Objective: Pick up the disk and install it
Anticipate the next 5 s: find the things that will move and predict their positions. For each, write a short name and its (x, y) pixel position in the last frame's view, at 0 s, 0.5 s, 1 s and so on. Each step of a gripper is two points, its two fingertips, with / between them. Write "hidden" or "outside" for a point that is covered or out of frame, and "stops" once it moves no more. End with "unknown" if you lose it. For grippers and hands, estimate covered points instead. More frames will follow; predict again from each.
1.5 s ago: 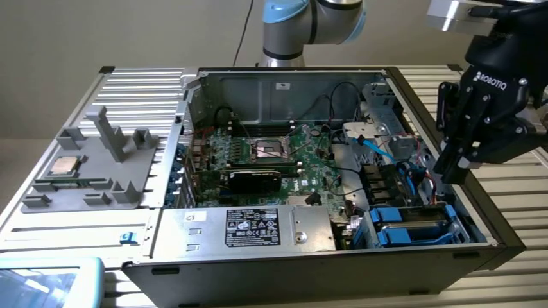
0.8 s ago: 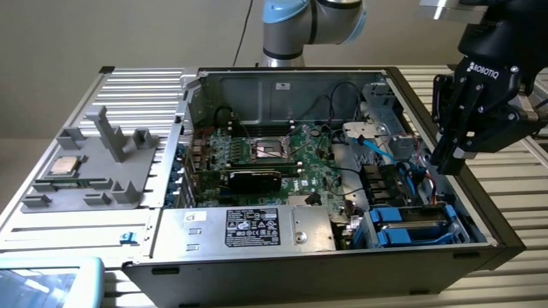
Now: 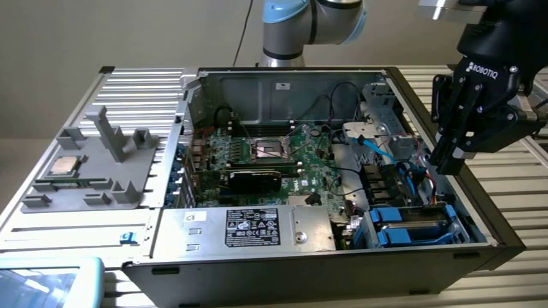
gripper: (440, 164)/(447, 171) (440, 164)/(447, 171) (439, 164)/(446, 171) (437, 164)/(444, 171) (436, 164)/(443, 171) (430, 164)/(437, 171) (424, 165)/(430, 172) (418, 163)/(424, 170) (417, 164)/(423, 170) (414, 168)/(420, 175) (412, 169)/(418, 176)

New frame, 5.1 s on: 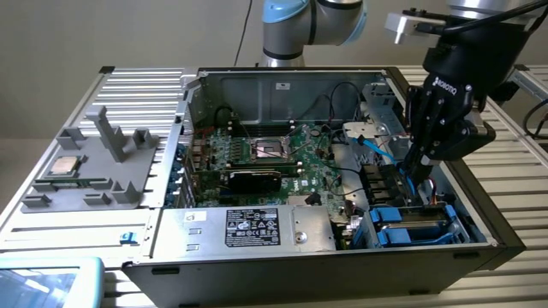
gripper: (412, 169)/(418, 176) (413, 171)/(415, 173) (413, 173)/(416, 176) (415, 179)/(417, 182) (416, 188)/(418, 191) (416, 195)/(418, 199) (415, 197)/(417, 200) stops

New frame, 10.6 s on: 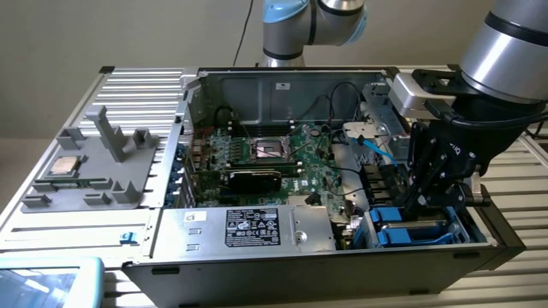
gripper: (413, 203)/(414, 206) (413, 202)/(414, 206) (413, 203)/(415, 206) (414, 203)/(416, 207) (414, 204)/(416, 208) (414, 204)/(416, 208) (414, 204)/(416, 208) (413, 204)/(416, 209) (416, 198)/(420, 207) (421, 188)/(426, 197) (422, 178)/(427, 187)

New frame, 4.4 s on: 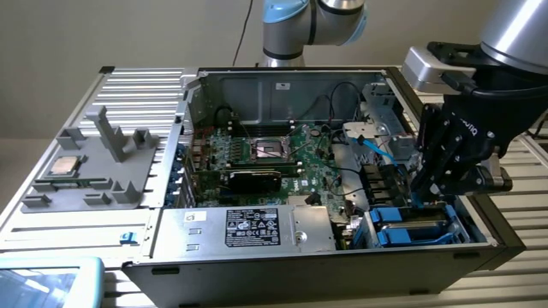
gripper: (420, 190)/(425, 199) (422, 180)/(427, 189) (424, 173)/(429, 182) (424, 173)/(429, 181) (424, 173)/(429, 181) (424, 173)/(429, 181) (424, 173)/(429, 181) (427, 177)/(427, 177) stops

